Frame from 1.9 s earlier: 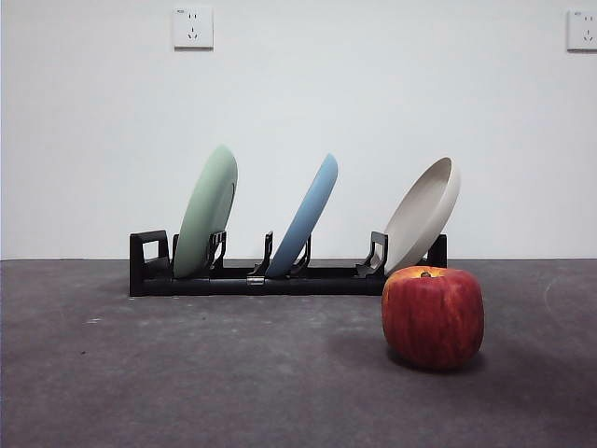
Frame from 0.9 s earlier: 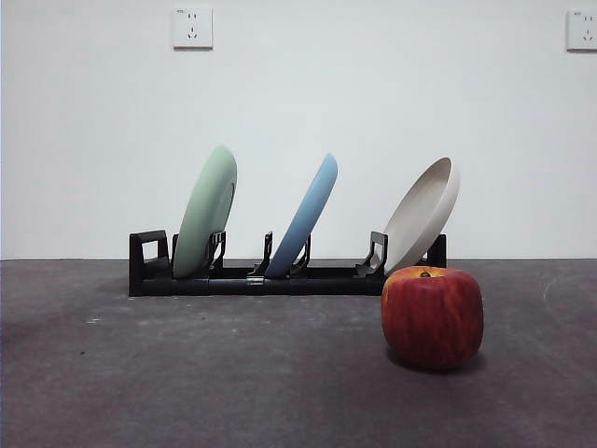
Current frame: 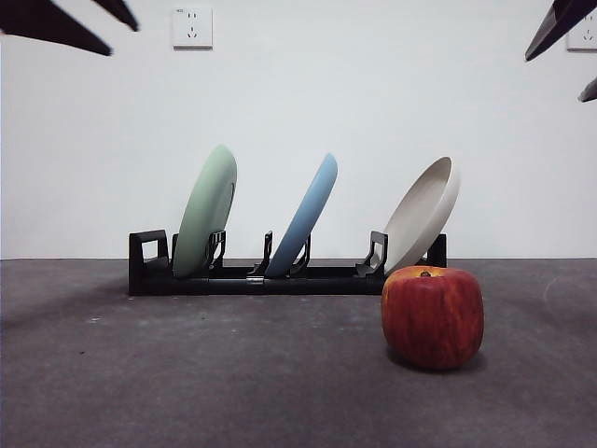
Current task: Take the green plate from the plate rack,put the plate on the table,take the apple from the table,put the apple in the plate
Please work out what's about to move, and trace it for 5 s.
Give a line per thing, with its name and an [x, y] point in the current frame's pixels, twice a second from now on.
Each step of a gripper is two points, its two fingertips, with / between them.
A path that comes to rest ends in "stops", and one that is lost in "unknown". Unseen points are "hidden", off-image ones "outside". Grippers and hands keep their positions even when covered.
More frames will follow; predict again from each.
green plate: [206, 211] [205, 211] [205, 211] [193, 150] [179, 80] [189, 171] [205, 298] [209, 331] stops
left gripper: [112, 53]/[138, 30] [181, 130]/[206, 116] [212, 161]/[225, 156] [223, 103]/[228, 101] outside [264, 216]/[272, 213] [271, 294]/[279, 291] [257, 218]/[318, 220] outside outside outside
right gripper: [526, 61]/[579, 100] [526, 61]/[579, 100] [526, 61]/[579, 100] [526, 61]/[579, 100] [526, 61]/[579, 100] [527, 61]/[580, 100] [527, 61]/[580, 99] [487, 40]/[550, 97] [431, 151]/[507, 180] [378, 294]/[466, 281] [383, 338]/[467, 313]

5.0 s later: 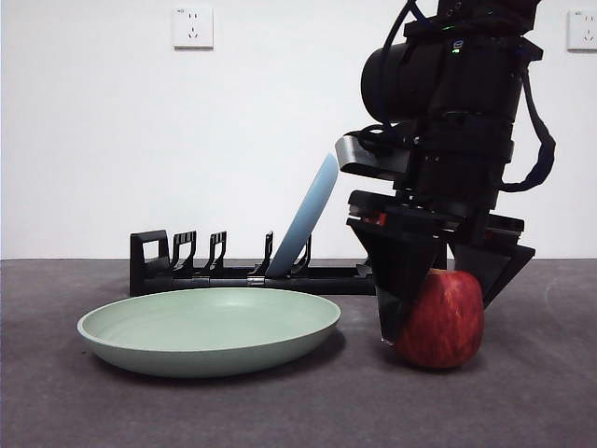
red apple: [434, 317] [309, 205] [242, 263] [232, 300] [225, 301] stops
left gripper: outside outside outside outside outside outside outside [88, 106]/[95, 100] [53, 174]/[61, 166] [56, 169]/[65, 160] outside
right gripper: [388, 343]/[472, 317] [266, 222]/[340, 214] [197, 283]/[273, 276] [186, 320]/[269, 308] [180, 277]/[277, 279] [201, 104]/[293, 136] [373, 44]/[405, 57] [460, 107]/[466, 112] [503, 198]/[508, 205] stops

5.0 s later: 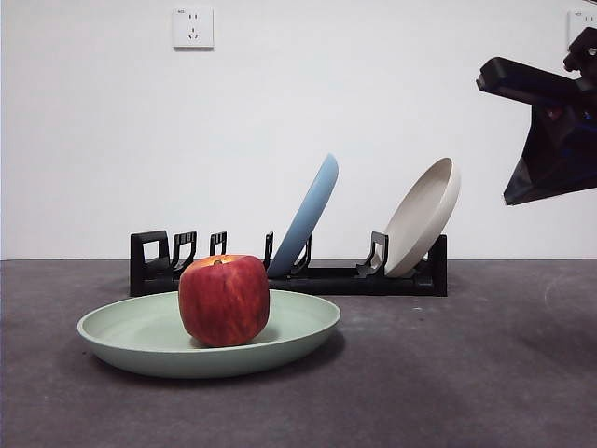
right gripper: [504, 198]/[507, 205] [504, 198]/[507, 205] [504, 198]/[507, 205] [512, 191]/[515, 198] [559, 151]/[562, 158] outside outside outside outside outside outside

